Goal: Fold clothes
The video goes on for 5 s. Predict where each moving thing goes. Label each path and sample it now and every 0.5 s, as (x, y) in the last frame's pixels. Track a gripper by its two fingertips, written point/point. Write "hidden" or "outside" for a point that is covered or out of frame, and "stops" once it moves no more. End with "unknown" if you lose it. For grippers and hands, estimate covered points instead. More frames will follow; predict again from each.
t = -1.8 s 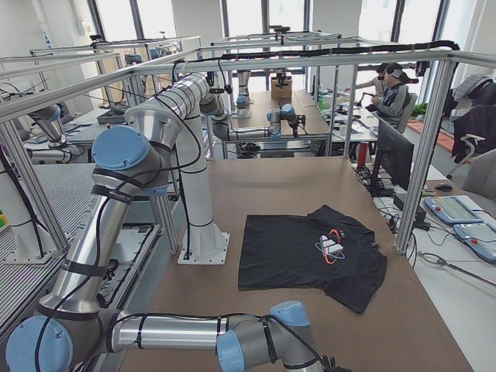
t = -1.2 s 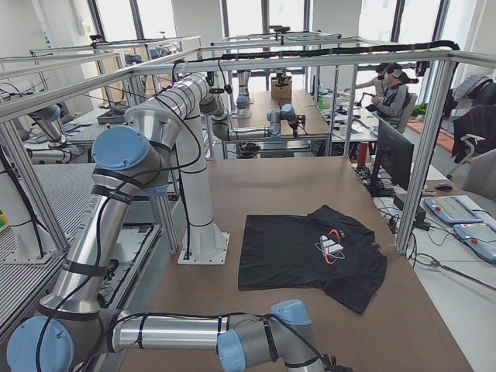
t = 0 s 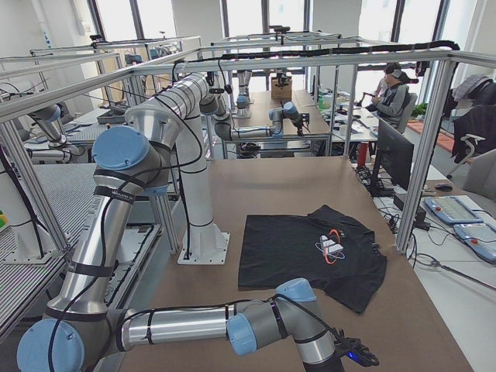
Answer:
left gripper: (301, 136)/(301, 134) (309, 151)/(307, 149) (316, 166)/(314, 163) (324, 181)/(321, 178) (327, 201)/(324, 197) (327, 207)/(325, 204) (326, 208)/(325, 206) (324, 207)/(324, 206) (323, 205)/(322, 205) (325, 213)/(324, 212) (328, 222)/(327, 220)
right gripper: outside outside outside (362, 350)/(363, 343) (351, 333)/(352, 326) (347, 326)/(348, 320) stops

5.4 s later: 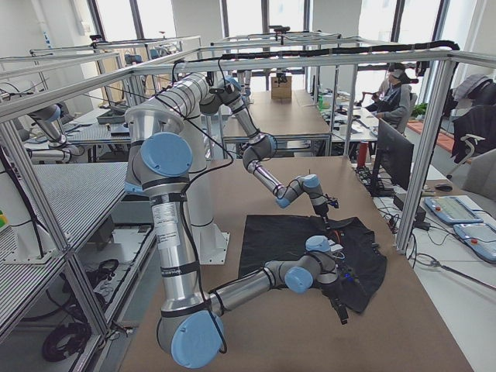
left gripper: (329, 229)/(329, 227) (332, 231)/(330, 228) (332, 230)/(330, 227) (332, 230)/(330, 226) (332, 229)/(330, 226) (332, 229)/(330, 226) (333, 228)/(331, 225) (335, 227)/(333, 223) (337, 225)/(335, 221) (334, 223)/(332, 219) (326, 221)/(324, 216)
right gripper: (344, 324)/(346, 318) (345, 322)/(347, 316) (354, 321)/(354, 315) (362, 320)/(361, 313) (366, 317)/(364, 311) (362, 311)/(361, 308) (356, 296)/(356, 294) (348, 271)/(347, 268) (341, 249)/(340, 246) (336, 258)/(335, 254) (326, 266)/(325, 260)

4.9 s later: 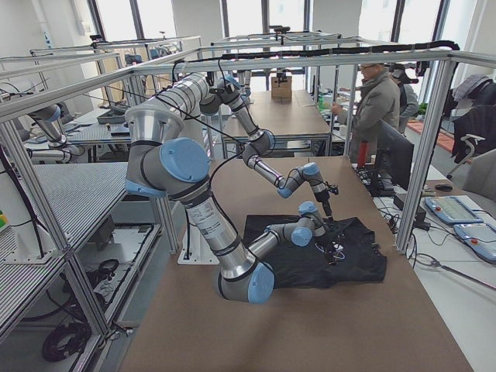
left gripper: (332, 222)/(329, 217) (302, 216)/(300, 212) (273, 212)/(272, 208) (254, 215)/(254, 211) (251, 217)/(251, 212) stops
right gripper: (332, 265)/(332, 260) (299, 269)/(298, 264) (266, 273)/(265, 268) (251, 280)/(250, 274) (248, 281)/(248, 274) (248, 281)/(248, 274) (248, 282)/(248, 276) (246, 284)/(246, 278) (243, 286)/(243, 282) stops

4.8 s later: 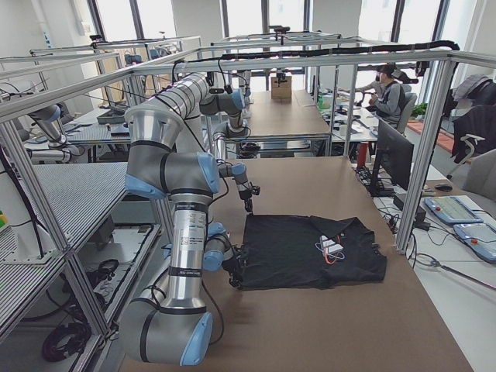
black printed T-shirt: (311, 253) (311, 253) (311, 252) (314, 250) (316, 248) (312, 245) (309, 247) (305, 251) (300, 255) (305, 255) (311, 254)
left gripper: (250, 216)/(250, 215) (251, 215)/(251, 214) (252, 214)/(252, 212) (261, 204)/(261, 202) (268, 195)/(267, 194) (263, 195)/(263, 193) (266, 195)/(266, 193) (272, 195)/(272, 193) (278, 195)/(278, 193) (297, 194)/(297, 192) (318, 193)/(317, 191)
right gripper: (240, 288)/(240, 286) (240, 287)/(240, 284) (241, 284)/(241, 282) (251, 271)/(251, 269) (257, 259)/(257, 257) (246, 252)/(246, 250) (245, 251)/(245, 249) (249, 253)/(249, 250) (253, 254)/(253, 252) (269, 255)/(268, 252) (287, 255)/(286, 253)

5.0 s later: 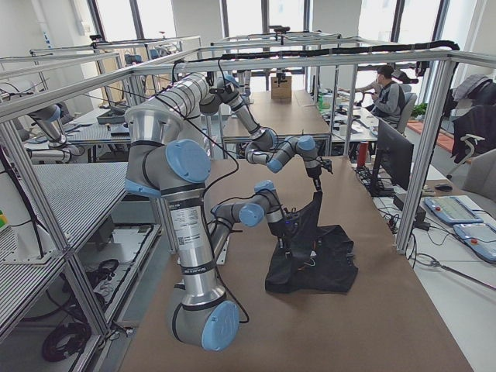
left gripper: (319, 193)/(319, 191) (326, 204)/(325, 203) (333, 216)/(332, 214) (334, 217)/(333, 215) (335, 217)/(334, 214) (336, 216)/(334, 212) (319, 217)/(318, 213) (302, 217)/(301, 213) (291, 217)/(291, 214) (294, 217)/(293, 215) (296, 218)/(295, 216)
right gripper: (288, 255)/(287, 253) (303, 268)/(302, 266) (318, 281)/(317, 279) (322, 285)/(321, 282) (325, 288)/(324, 283) (328, 291)/(326, 284) (326, 289)/(325, 283) (325, 287)/(323, 281) stops

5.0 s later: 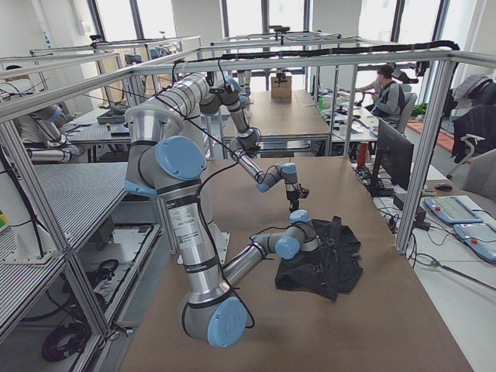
black printed T-shirt: (319, 258) (326, 256) (332, 253) (337, 254) (337, 254) (338, 255) (338, 255) (338, 255) (335, 254) (331, 253) (326, 252)
left gripper: (296, 218)/(295, 216) (320, 215)/(319, 214) (343, 213)/(342, 212) (353, 214)/(352, 213) (353, 212)/(351, 209) (353, 210)/(350, 206) stops
right gripper: (323, 285)/(322, 280) (322, 284)/(321, 279) (322, 284)/(320, 278) (321, 283)/(320, 277) (320, 282)/(320, 277) (319, 281)/(321, 277) (317, 281)/(320, 278) (315, 282)/(319, 279) (306, 277)/(309, 274) (291, 268)/(293, 266) (276, 260)/(277, 257)

